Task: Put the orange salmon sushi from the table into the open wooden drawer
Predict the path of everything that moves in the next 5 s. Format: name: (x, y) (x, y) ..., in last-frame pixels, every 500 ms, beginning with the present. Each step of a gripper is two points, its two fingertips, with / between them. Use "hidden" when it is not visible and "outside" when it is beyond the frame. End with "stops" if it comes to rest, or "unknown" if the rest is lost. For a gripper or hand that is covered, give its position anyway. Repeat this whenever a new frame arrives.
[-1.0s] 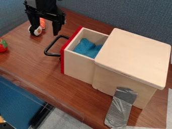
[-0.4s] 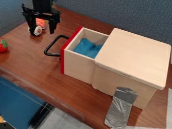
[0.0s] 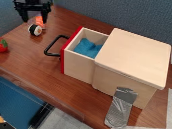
orange salmon sushi: (41, 22) (41, 22) (41, 22) (41, 22) (41, 22) (38, 21) (38, 16) (40, 3) (56, 3) (73, 10) (83, 23)
black robot gripper: (26, 22)/(45, 23) (25, 19)/(43, 19) (28, 15)/(45, 13) (30, 19)/(46, 18) (30, 24)/(47, 24) (32, 24)/(44, 24) (32, 24)/(44, 23) outside outside (69, 15)/(85, 15) (76, 26)/(92, 26)

